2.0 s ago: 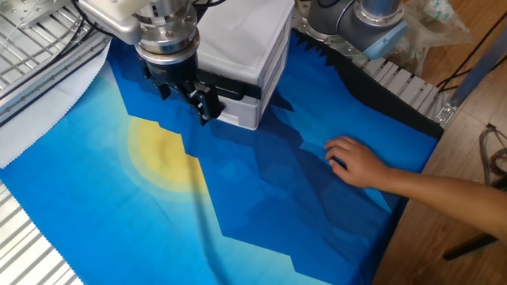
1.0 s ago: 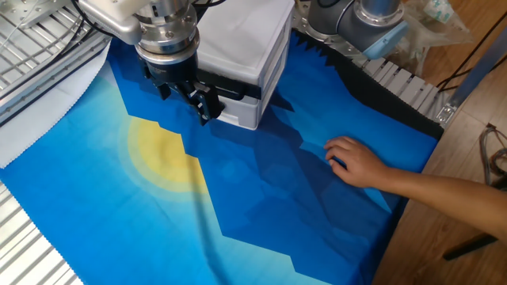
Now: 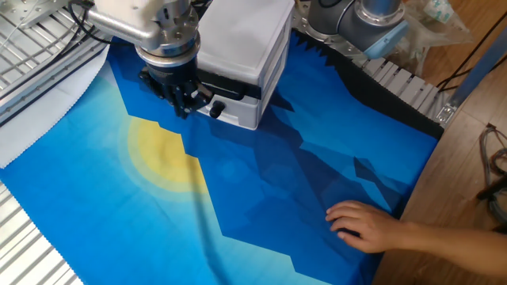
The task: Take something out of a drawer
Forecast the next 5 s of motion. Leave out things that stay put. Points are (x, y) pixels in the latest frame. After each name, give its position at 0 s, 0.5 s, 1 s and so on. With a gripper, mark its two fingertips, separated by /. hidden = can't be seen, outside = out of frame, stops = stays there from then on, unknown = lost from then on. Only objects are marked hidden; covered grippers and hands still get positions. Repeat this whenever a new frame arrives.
gripper: (183, 111)/(183, 111) (183, 109)/(183, 109) (192, 111)/(178, 115) (205, 98)/(174, 121) (211, 84)/(182, 114) (209, 83)/(181, 113) (202, 94)/(176, 122) (200, 100)/(173, 127) (203, 100)/(173, 126) (204, 95)/(173, 119) (196, 95)/(165, 117)

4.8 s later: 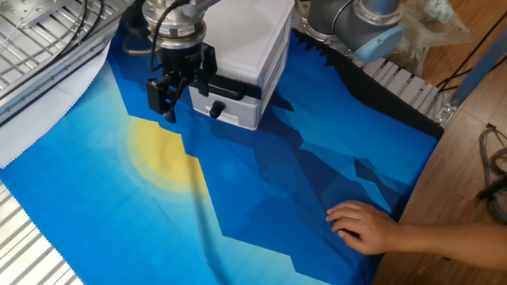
gripper: (203, 93)/(173, 117) (193, 97)/(161, 118) (215, 84)/(183, 108) (218, 84)/(187, 109) (215, 91)/(185, 115) (212, 94)/(183, 118) (211, 88)/(181, 112) (212, 87)/(182, 112) (213, 90)/(184, 114) (210, 97)/(180, 121) (213, 94)/(181, 119)

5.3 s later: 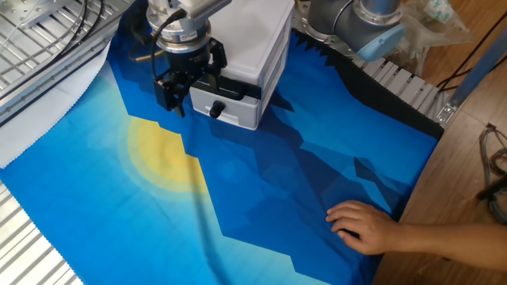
gripper: (214, 86)/(183, 110) (212, 89)/(182, 113) (206, 94)/(176, 118) (193, 111)/(162, 133) (195, 107)/(161, 127) (202, 98)/(172, 118) (208, 84)/(177, 105) (211, 81)/(177, 105) (213, 87)/(181, 114) (214, 87)/(185, 115) (215, 89)/(187, 117)

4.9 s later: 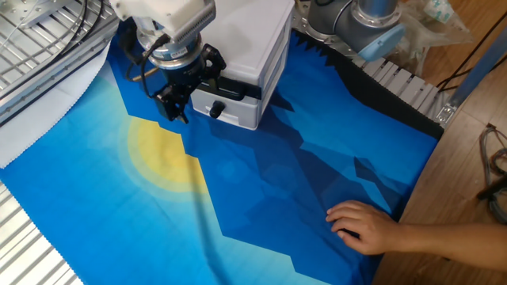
gripper: (215, 90)/(187, 118) (214, 86)/(187, 114) (214, 89)/(190, 115) (215, 85)/(193, 110) (217, 87)/(199, 107) (221, 87)/(206, 105) (223, 82)/(209, 101) (224, 83)/(211, 99) (223, 86)/(211, 101) (220, 89)/(209, 105) (220, 96)/(208, 111)

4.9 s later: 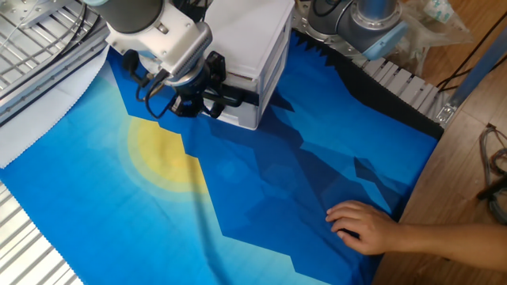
white drawer with black bar handle: (235, 68) (232, 75) (229, 81) (228, 85) (230, 85) (231, 85) (231, 84) (230, 85) (227, 89) (223, 93) (218, 98)
white plastic drawer cabinet: (242, 59) (242, 59) (242, 59) (245, 60) (253, 63) (258, 65) (259, 65) (258, 65) (256, 66) stops
gripper: (220, 95)/(208, 110) (217, 103)/(205, 117) (215, 109)/(204, 121) (215, 118)/(205, 129) (208, 126)/(203, 131) (206, 120)/(195, 130) (203, 118)/(190, 129) (204, 123)/(189, 134) (205, 130)/(190, 141) (201, 134)/(187, 145) (195, 137)/(182, 147)

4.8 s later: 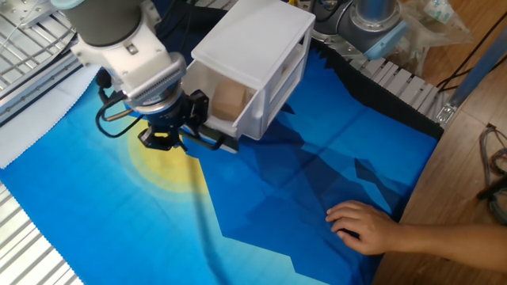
white drawer with black bar handle: (220, 96) (216, 102) (213, 106) (215, 103) (217, 99) stops
gripper: (197, 136)/(183, 146) (193, 141)/(179, 151) (190, 146)/(176, 157) (193, 138)/(172, 152) (197, 131)/(175, 147) (196, 127)/(174, 143) (192, 112)/(168, 126) (198, 104)/(177, 105) (190, 100)/(184, 98) (186, 101)/(186, 101) (192, 112)/(179, 105)

